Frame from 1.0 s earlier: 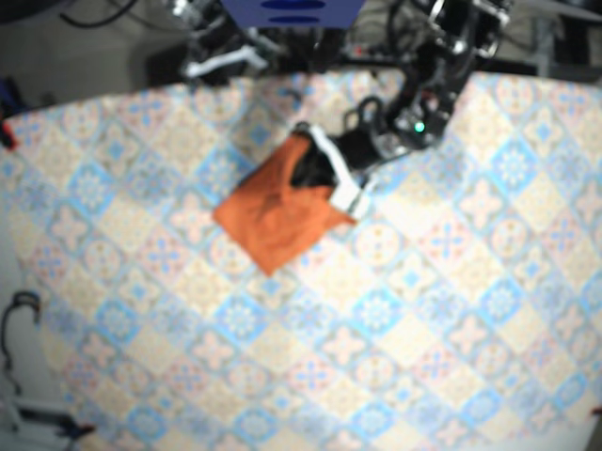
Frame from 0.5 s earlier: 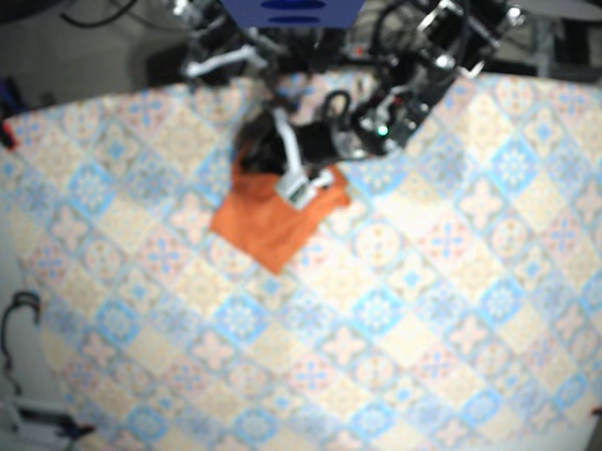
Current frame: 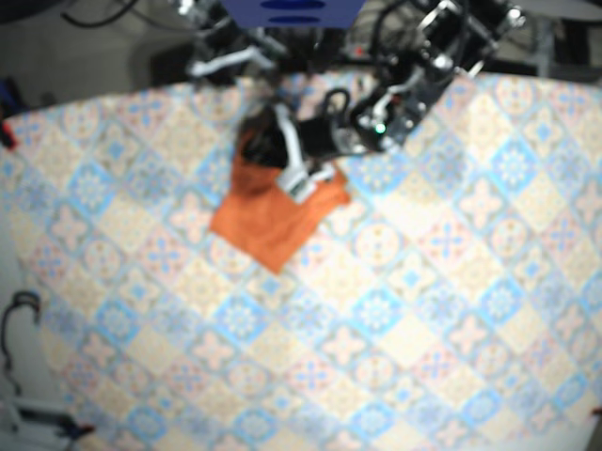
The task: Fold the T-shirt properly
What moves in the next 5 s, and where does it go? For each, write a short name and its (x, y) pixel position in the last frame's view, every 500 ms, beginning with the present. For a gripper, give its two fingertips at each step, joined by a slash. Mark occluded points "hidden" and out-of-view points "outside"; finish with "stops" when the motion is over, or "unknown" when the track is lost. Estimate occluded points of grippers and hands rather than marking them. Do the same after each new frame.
orange T-shirt: (275, 197) (270, 191) (270, 191) (270, 191) (272, 191) (274, 191) (277, 192) (278, 193) (267, 194) (255, 205) (247, 217)
robot's left gripper: (257, 149)/(253, 144) (285, 171)/(256, 132) (391, 178)/(354, 156) (389, 147)/(372, 137) (393, 144)/(378, 134) (392, 137)/(377, 127) (398, 118)/(382, 110) (398, 110)/(383, 102) (406, 105)/(391, 96) stops
robot's right gripper: (251, 47)/(228, 77) (255, 45)/(233, 75) (246, 96)/(221, 125) (272, 114)/(247, 145) (269, 148)/(245, 179) (283, 129)/(267, 162) (291, 130)/(276, 163) (326, 157)/(310, 190) (296, 155)/(281, 188) (283, 140)/(266, 172) (244, 169)/(220, 197)

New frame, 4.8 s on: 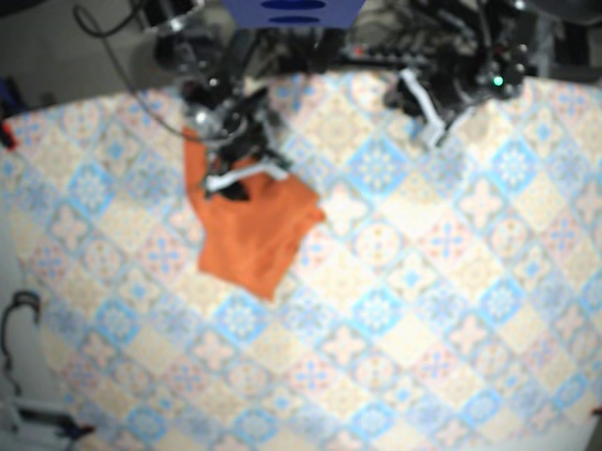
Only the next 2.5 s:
robot's left gripper: (407, 101)/(392, 92) (407, 100)/(392, 92) (407, 100)/(392, 92) (442, 74)/(426, 66) outside (417, 19)/(403, 16)
robot's right gripper: (263, 162)/(242, 192) (239, 169)/(216, 197) (239, 160)/(214, 188) (187, 65)/(159, 91) outside outside

